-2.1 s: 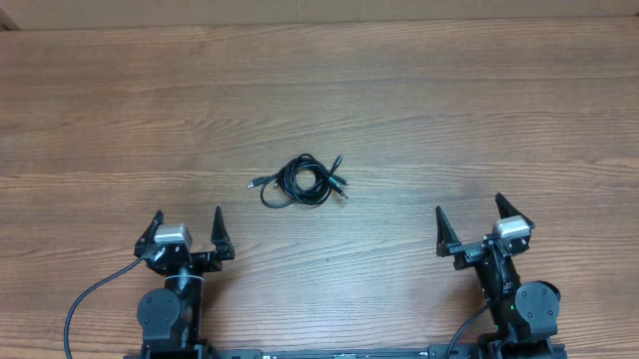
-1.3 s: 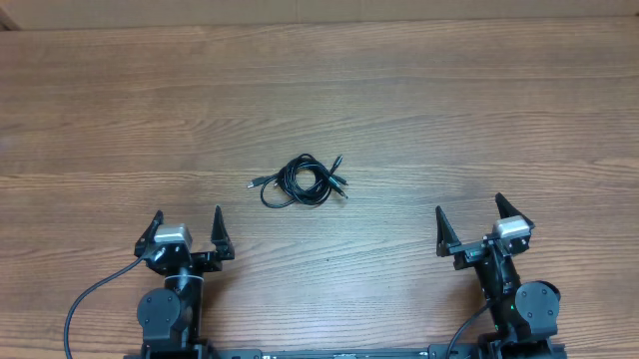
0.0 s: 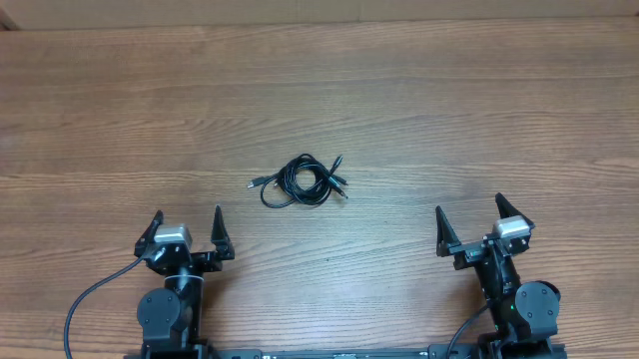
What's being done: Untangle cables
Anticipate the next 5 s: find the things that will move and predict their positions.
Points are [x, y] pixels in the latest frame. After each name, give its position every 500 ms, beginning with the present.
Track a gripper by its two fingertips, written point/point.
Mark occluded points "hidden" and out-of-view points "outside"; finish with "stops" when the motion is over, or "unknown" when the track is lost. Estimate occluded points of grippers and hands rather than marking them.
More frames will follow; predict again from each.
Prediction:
black cable with silver plugs: [300, 183] [300, 183] [300, 183] [300, 183] [300, 183] [304, 183] [321, 179] [338, 175] [354, 179] [363, 187] [357, 188]
black cable: [305, 179] [305, 179] [305, 179] [305, 179] [305, 179] [309, 179] [326, 178] [343, 176] [358, 181] [367, 187] [360, 186]
black cable: [309, 179] [309, 179] [309, 179] [309, 179] [309, 179] [313, 179] [328, 178] [343, 176] [358, 181] [367, 187] [360, 186]
robot's left gripper: [164, 213]/[217, 208] [168, 216]/[219, 211] [164, 211]/[217, 202] [154, 199]/[211, 188] [176, 157]/[225, 138] [246, 158]/[288, 154] [273, 189]/[301, 188] [304, 168]/[304, 168] [337, 172]/[337, 172] [347, 172]/[347, 173] [356, 174]/[356, 174]
robot's right gripper: [442, 208]/[496, 196] [439, 211]/[489, 201] [443, 213]/[493, 206] [433, 203]/[483, 208] [433, 194]/[483, 201] [432, 194]/[482, 201] [432, 194]/[482, 201] [425, 184]/[473, 190] [404, 174]/[436, 178] [385, 186]/[399, 186] [392, 184]/[392, 184]

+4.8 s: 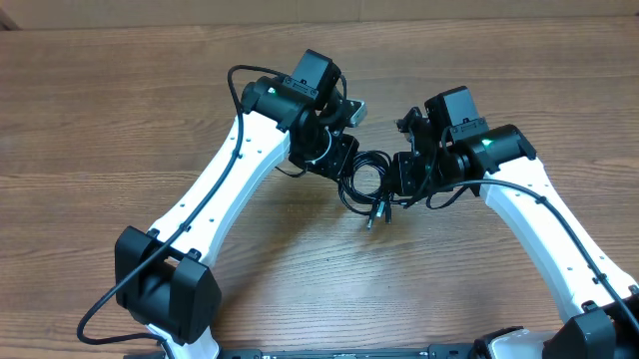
black cable with silver plugs: [365, 185] [348, 190] [330, 195] [344, 200] [372, 200] [357, 207] [364, 218] [370, 224] [371, 225] [360, 228] [365, 227]
black cable: [368, 183] [350, 188] [332, 193] [346, 184] [375, 172] [334, 175] [345, 177] [361, 182] [357, 184] [353, 185] [363, 176]
black cable: [368, 183] [351, 189] [333, 194] [346, 186] [375, 174] [335, 177] [345, 180] [361, 185] [357, 187] [354, 188] [363, 180]
robot's left gripper: [348, 172]/[348, 172] [344, 170]/[344, 170] [307, 173]/[308, 173] [316, 169]/[316, 170] [372, 165]/[372, 165] [335, 163]/[335, 163] [328, 167]/[328, 167] [359, 171]/[359, 171] [336, 165]/[336, 165] [328, 165]/[343, 169] [338, 172]/[350, 177]
robot's right gripper: [388, 183]/[393, 183] [392, 191]/[392, 191] [392, 180]/[392, 180] [409, 181]/[419, 184] [401, 188]/[401, 188] [449, 202]/[449, 202] [408, 177]/[430, 184] [376, 177]/[378, 177] [376, 192]/[376, 192] [365, 192]/[365, 192] [385, 183]/[385, 183]

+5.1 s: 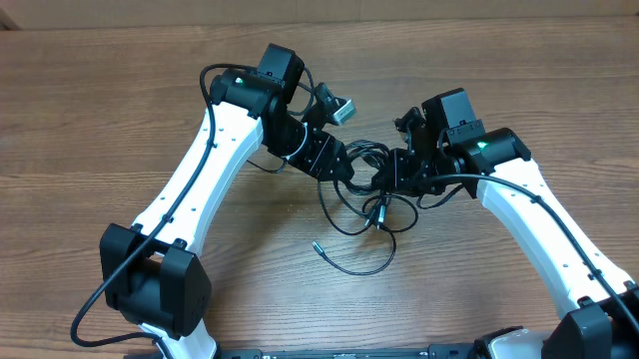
black cable with silver plugs: [367, 226] [355, 225] [349, 226] [340, 217] [348, 209] [356, 202] [303, 193] [319, 219] [330, 227] [335, 229] [340, 226]
black cable: [365, 174] [351, 176] [341, 175] [333, 168] [335, 165] [338, 161] [312, 143] [330, 164] [339, 176] [345, 173] [347, 167]
black cable: [365, 177] [351, 179] [340, 179] [333, 172] [335, 169] [337, 165] [311, 146] [329, 168] [338, 178] [344, 177] [346, 170]
robot's left gripper: [336, 169]/[352, 176] [333, 171]/[334, 171] [333, 168]/[334, 168] [338, 165]/[338, 165] [338, 167]/[338, 168] [329, 165]/[330, 165] [282, 129]/[282, 129] [321, 158]/[321, 158] [331, 169]/[331, 169] [340, 165]/[340, 165] [340, 160]/[340, 160]
robot's right gripper: [379, 183]/[379, 183] [360, 188]/[375, 189] [369, 190]/[377, 191] [366, 189]/[374, 190] [368, 174]/[374, 176] [401, 208]/[401, 208] [465, 207]/[478, 213] [369, 181]/[383, 182] [359, 174]/[371, 174] [364, 191]/[376, 193] [352, 179]/[363, 180]

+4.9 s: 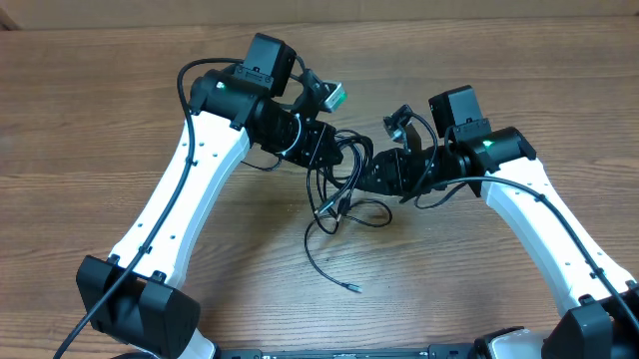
black cable with silver plugs: [339, 227] [341, 222] [342, 225] [343, 228] [345, 227] [346, 225] [346, 224] [346, 224] [345, 224] [338, 213] [353, 233]
black cable: [346, 168] [351, 165] [353, 168] [354, 172] [357, 172] [360, 170] [360, 170] [360, 170] [359, 170] [333, 150] [338, 155]
black cable: [345, 171] [350, 168] [352, 172] [353, 176] [356, 175] [359, 174] [358, 174] [358, 174] [357, 174] [332, 156] [337, 163]
robot's left gripper: [340, 160]/[340, 160] [346, 163]/[346, 163] [339, 163]/[340, 163] [349, 176]/[349, 176] [325, 173]/[340, 180] [307, 146]/[327, 150] [325, 142]/[343, 143] [327, 148]/[342, 149] [324, 148]/[339, 150] [285, 139]/[295, 137] [291, 141]/[301, 139]
robot's right gripper: [354, 184]/[365, 184] [356, 171]/[367, 174] [347, 177]/[357, 181] [356, 161]/[371, 166] [381, 171]/[381, 171] [382, 172]/[382, 172] [383, 172]/[383, 172] [383, 173]/[383, 173] [383, 174]/[383, 174] [358, 151]/[358, 151] [356, 154]/[356, 154]

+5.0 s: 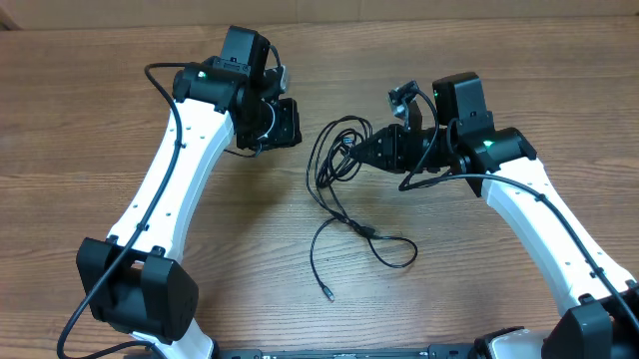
black cable with silver plugs: [353, 233] [349, 229] [346, 226] [334, 228] [334, 192] [333, 199] [335, 205] [339, 205] [344, 217] [352, 222] [354, 222]
black cable: [338, 155] [338, 139] [336, 137] [338, 140] [393, 173] [379, 171] [371, 163] [379, 161] [397, 171] [392, 167] [372, 154]
black cable: [337, 163] [339, 151] [339, 148] [341, 150] [390, 170] [381, 162] [382, 149] [392, 147] [415, 157] [414, 155] [393, 142]
robot's left gripper: [291, 141]/[301, 139] [329, 160]/[336, 162] [317, 167]/[326, 171] [323, 163]/[323, 163] [255, 140]/[256, 140] [225, 139]/[250, 130] [321, 155]/[344, 160] [361, 177]/[372, 181] [300, 162]/[300, 162] [241, 138]/[244, 137] [308, 152]/[313, 153]
robot's right gripper: [356, 154]/[356, 154] [348, 135]/[348, 135] [346, 131]/[346, 131] [350, 138]/[350, 138] [447, 176]/[447, 176] [411, 158]/[412, 158] [393, 143]/[393, 143] [392, 140]/[392, 140] [450, 173]/[450, 173] [468, 166]/[468, 166] [383, 109]/[383, 109]

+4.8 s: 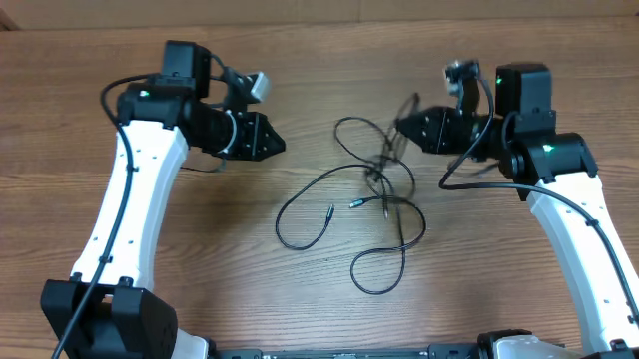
black cable with silver plugs: [356, 220] [350, 225] [344, 230] [321, 226] [295, 213] [258, 200] [205, 177] [203, 181] stops
black cable: [375, 156] [368, 152] [360, 149] [322, 151] [273, 147] [216, 101] [139, 72] [98, 130] [68, 174] [107, 177] [107, 177]
black cable: [395, 145] [390, 138] [384, 131] [393, 151] [412, 171] [408, 168] stops
robot's left gripper: [281, 147]/[285, 147] [315, 154]/[323, 155] [341, 170]/[351, 170] [279, 155]/[279, 155] [208, 120]/[208, 120] [115, 51]/[115, 51] outside outside outside outside/[10, 118] [167, 102]/[200, 90]
robot's right gripper: [397, 121]/[397, 121] [385, 105]/[385, 105] [389, 98]/[389, 98] [428, 153]/[428, 153] [478, 166]/[478, 166] [497, 171]/[497, 171] [497, 171]/[497, 171] [498, 173]/[498, 173] [498, 177]/[498, 177] stops

